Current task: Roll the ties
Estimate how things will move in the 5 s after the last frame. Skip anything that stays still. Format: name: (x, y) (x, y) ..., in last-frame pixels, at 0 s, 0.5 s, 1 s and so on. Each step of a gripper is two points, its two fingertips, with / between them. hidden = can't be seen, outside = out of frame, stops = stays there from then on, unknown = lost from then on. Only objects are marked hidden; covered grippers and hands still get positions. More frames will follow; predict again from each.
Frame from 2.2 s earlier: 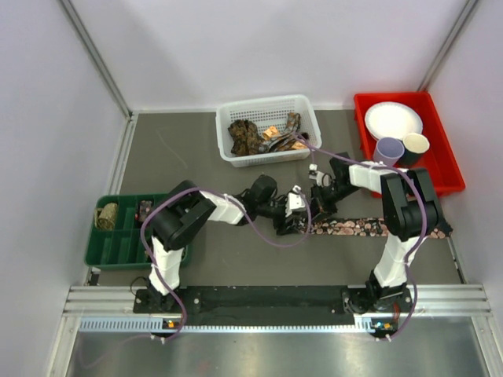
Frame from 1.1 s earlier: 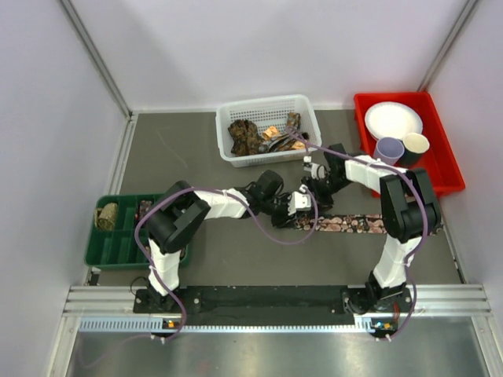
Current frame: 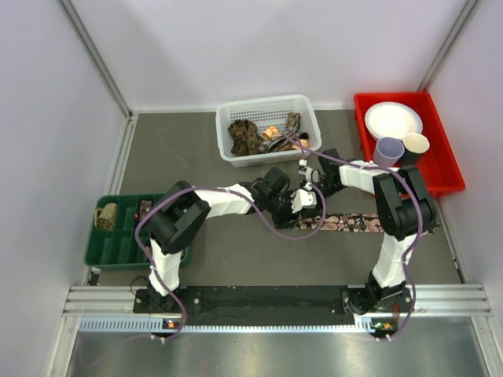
robot's right gripper: (295, 219)/(295, 219) (297, 220)/(297, 220) (301, 218)/(302, 219) (297, 215)/(304, 217) (300, 219)/(300, 219) (302, 220)/(302, 220) (301, 217)/(308, 217) (296, 212)/(302, 215) (298, 215)/(298, 215) (298, 215)/(298, 215) (303, 217)/(303, 217)

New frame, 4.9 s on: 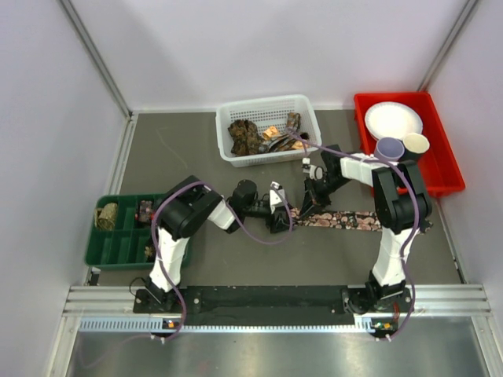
black floral tie: (357, 220) (362, 221) (362, 221) (353, 220) (347, 219) stops
robot's left gripper: (295, 211)/(297, 228) (302, 211)/(302, 227) (307, 214)/(307, 225) (299, 215)/(299, 225) (294, 216)/(296, 225) (289, 217)/(291, 226) (294, 217)/(296, 226) (296, 216)/(298, 225) (298, 217)/(299, 226) (298, 215)/(300, 226) (292, 206)/(297, 226)

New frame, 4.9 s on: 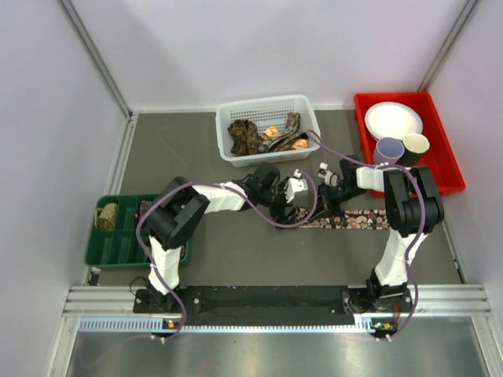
robot's left gripper: (292, 206)/(297, 226) (284, 189)/(288, 213) (284, 213)/(286, 236) (295, 211)/(297, 232) (300, 218)/(301, 229) (292, 221)/(293, 231) (293, 221)/(295, 230) (293, 218)/(296, 232) (300, 213)/(303, 234) (301, 218)/(303, 228) (296, 218)/(297, 227)
robot's right gripper: (309, 220)/(309, 220) (305, 222)/(305, 222) (300, 225)/(300, 225) (300, 225)/(300, 225) (300, 226)/(300, 226) (306, 218)/(313, 221) (298, 219)/(302, 221) (299, 224)/(299, 224) (301, 226)/(301, 226) (304, 225)/(304, 225) (309, 219)/(311, 219)

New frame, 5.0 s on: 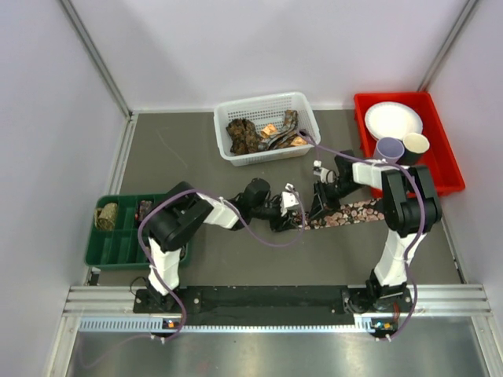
robot's left gripper: (296, 218)/(297, 227) (288, 219)/(291, 228) (292, 216)/(294, 225) (292, 216)/(294, 225) (291, 220)/(292, 230) (292, 220)/(293, 229) (292, 220)/(293, 229) (292, 220)/(293, 229) (291, 216)/(293, 235) (302, 216)/(302, 236) (308, 220)/(307, 231)
robot's right gripper: (309, 219)/(311, 219) (304, 221)/(305, 222) (304, 220)/(304, 220) (302, 220)/(303, 220) (304, 223)/(305, 224) (303, 221)/(305, 223) (297, 215)/(300, 217) (295, 220)/(295, 220) (303, 226)/(303, 226) stops

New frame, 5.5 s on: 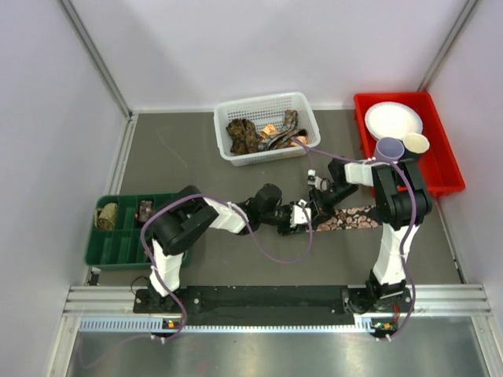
robot's left gripper: (304, 221)/(304, 232) (302, 219)/(303, 229) (297, 217)/(299, 227) (297, 218)/(299, 227) (297, 218)/(298, 227) (296, 216)/(298, 232) (297, 219)/(297, 223) (294, 219)/(295, 225) (294, 219)/(295, 226) (293, 215)/(294, 230) (294, 212)/(295, 235)
robot's right gripper: (306, 227)/(306, 227) (312, 219)/(313, 219) (309, 219)/(310, 219) (299, 214)/(303, 216) (297, 219)/(297, 219) (302, 222)/(302, 222) (304, 223)/(304, 223) (306, 223)/(306, 223) (298, 213)/(304, 216) (299, 220)/(299, 220) (303, 224)/(303, 224)

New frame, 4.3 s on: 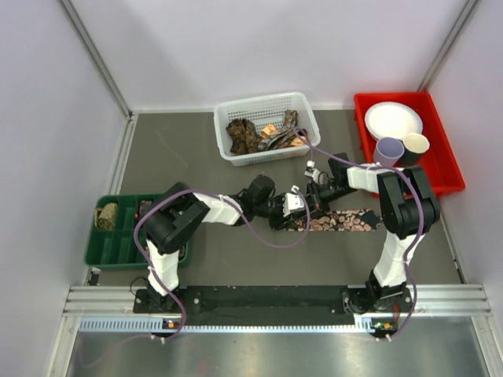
robot's left gripper: (294, 218)/(295, 227) (292, 213)/(293, 236) (300, 213)/(300, 236) (293, 210)/(295, 231) (285, 194)/(282, 217) (294, 214)/(293, 236) (305, 214)/(304, 231) (302, 216)/(302, 228) stops
robot's right gripper: (297, 219)/(297, 219) (303, 224)/(303, 224) (303, 224)/(303, 224) (304, 224)/(304, 224) (304, 224)/(304, 224) (304, 225)/(304, 225) (304, 225)/(304, 225) (304, 225)/(304, 225) (307, 213)/(310, 215) (296, 217)/(299, 218) (298, 220)/(298, 220)

